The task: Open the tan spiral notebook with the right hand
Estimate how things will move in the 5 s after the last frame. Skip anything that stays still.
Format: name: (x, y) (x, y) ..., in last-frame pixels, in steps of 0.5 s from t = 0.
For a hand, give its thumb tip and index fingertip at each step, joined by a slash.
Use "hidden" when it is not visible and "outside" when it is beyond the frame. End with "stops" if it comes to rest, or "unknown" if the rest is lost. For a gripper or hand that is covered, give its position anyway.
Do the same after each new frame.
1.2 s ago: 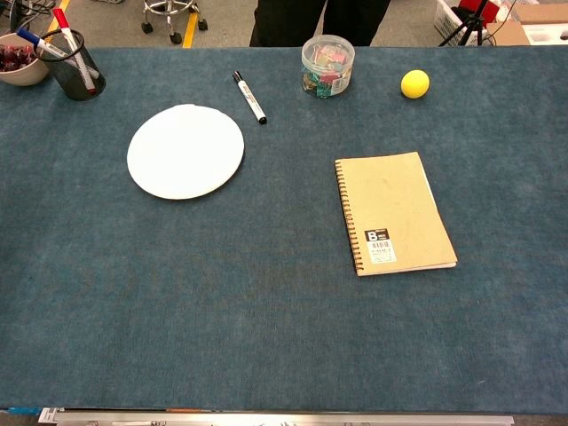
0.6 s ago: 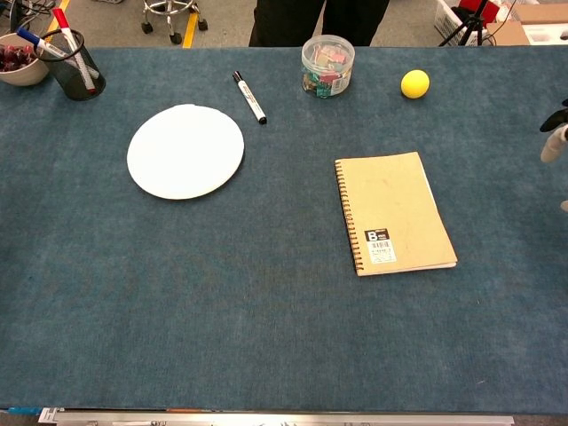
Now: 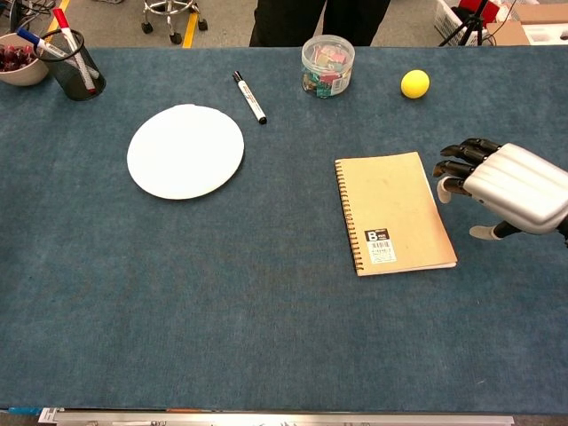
tan spiral notebook: (392, 213) (392, 213) (392, 213) (377, 208) (361, 202) (362, 202) (395, 203) (417, 207) (393, 217) (373, 225) (362, 230)
silver and black robot hand: (472, 232)/(445, 199) (450, 236)/(421, 207) (445, 236)/(416, 207) (429, 225)/(407, 206) (411, 213)/(399, 206) (412, 207)/(404, 202) (444, 193)/(435, 188) (427, 185)/(419, 186) (346, 214)/(336, 216) (321, 234)/(285, 218) (308, 231)/(251, 193)

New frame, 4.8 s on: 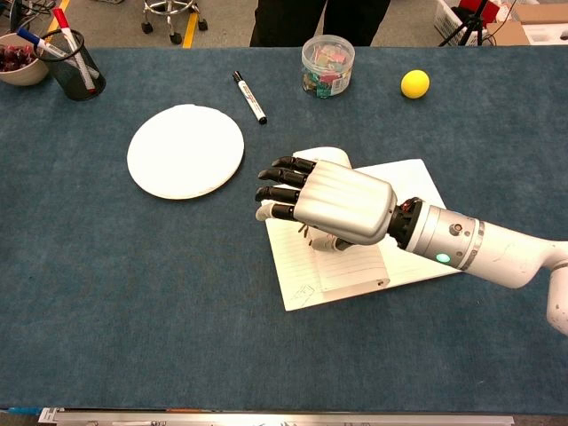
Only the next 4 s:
silver and black robot hand: (313, 244)/(259, 216) (305, 211)/(244, 160) (358, 178)/(304, 119) (416, 185)/(362, 121) (394, 194)/(339, 132) (344, 219)/(286, 170) (363, 215)/(307, 165) (397, 192)/(344, 128) outside

